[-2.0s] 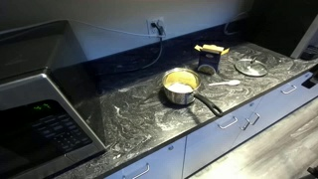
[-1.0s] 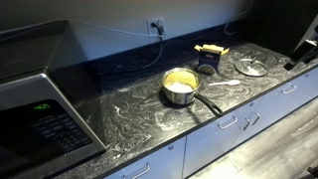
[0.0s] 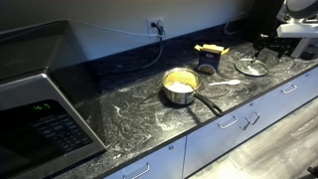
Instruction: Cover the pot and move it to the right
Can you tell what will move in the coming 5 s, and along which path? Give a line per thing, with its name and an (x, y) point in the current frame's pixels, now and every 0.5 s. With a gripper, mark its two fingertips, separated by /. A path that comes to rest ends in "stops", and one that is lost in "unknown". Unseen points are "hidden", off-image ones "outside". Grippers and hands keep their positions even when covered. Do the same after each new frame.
glass lid with black handle: (251, 67) (251, 67) (251, 67) (251, 67) (251, 67) (252, 67) (260, 65) (276, 57) (280, 57) (265, 70) (255, 83)
gripper: (278, 56)/(257, 56) (269, 61)/(249, 57) (260, 61)/(245, 53) (265, 60)/(250, 52) (261, 64)/(249, 58) (256, 64)/(252, 62) (261, 60)/(260, 59) (279, 52)/(277, 51) (281, 51)/(279, 51) (267, 61)/(265, 62) (255, 73)/(254, 74)

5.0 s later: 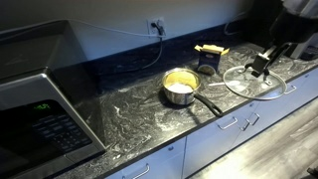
glass lid with black handle: (255, 83) (245, 82) (224, 80) (202, 78) (183, 76) (182, 79) stops
gripper: (255, 73)/(254, 74) (248, 74)/(247, 75) (211, 61)/(210, 62) (188, 63)/(187, 64) (184, 70)/(183, 71) (183, 72)/(181, 73) (183, 75)/(182, 76) (184, 76)/(182, 77) (185, 68)/(176, 75) (202, 55)/(189, 64) (226, 74)/(211, 83)

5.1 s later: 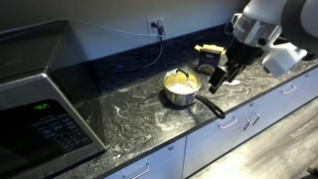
glass lid with black handle: (182, 81) (182, 81) (182, 81) (182, 81) (182, 81) (182, 81) (182, 81) (181, 79) (180, 77) (180, 75) (182, 74)
steel saucepan with black handle: (186, 91) (186, 91) (186, 91) (186, 91) (186, 91) (186, 91) (185, 90) (184, 89) (183, 86) (183, 85) (185, 83)
gripper: (227, 80)/(212, 90) (226, 88)/(211, 98) (226, 92)/(208, 103) (217, 99)/(198, 108) (211, 100)/(193, 108) (203, 102)/(193, 106) (199, 104)/(197, 105) (197, 102)/(195, 103) (195, 96)/(193, 97) (194, 95)/(192, 95) (194, 92)/(192, 93)

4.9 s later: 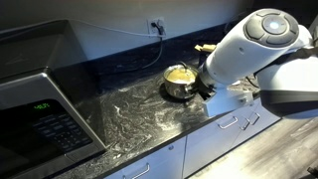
glass lid with black handle: (181, 74) (185, 73) (188, 73) (202, 72) (217, 69) (233, 61) (246, 56) (253, 49) (259, 42) (252, 43) (256, 51)
steel saucepan with black handle: (184, 84) (187, 83) (191, 83) (204, 82) (218, 80) (234, 72) (247, 68) (253, 61) (259, 54) (253, 55) (256, 62)
gripper: (194, 92)/(192, 93) (196, 92)/(194, 92) (199, 92)/(197, 93) (212, 93)/(209, 93) (227, 90)/(224, 91) (244, 82)/(241, 83) (256, 77)/(253, 77) (265, 72)/(262, 72) (267, 62)/(264, 61) (259, 61)/(257, 61) (262, 69)/(259, 68)

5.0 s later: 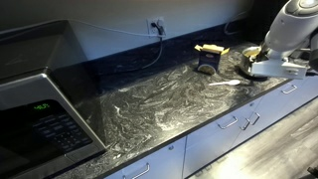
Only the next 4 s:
glass lid with black handle: (256, 51) (268, 53) stops
steel saucepan with black handle: (256, 62) (266, 62) (267, 61) (266, 59) stops
gripper: (262, 69)/(259, 68) (269, 69)/(266, 69) (266, 67)/(264, 66) (260, 64)/(258, 63) (262, 60)/(254, 58) (269, 56)/(250, 53) (287, 47)/(262, 50) (302, 41)/(277, 47) (304, 43)/(282, 49)

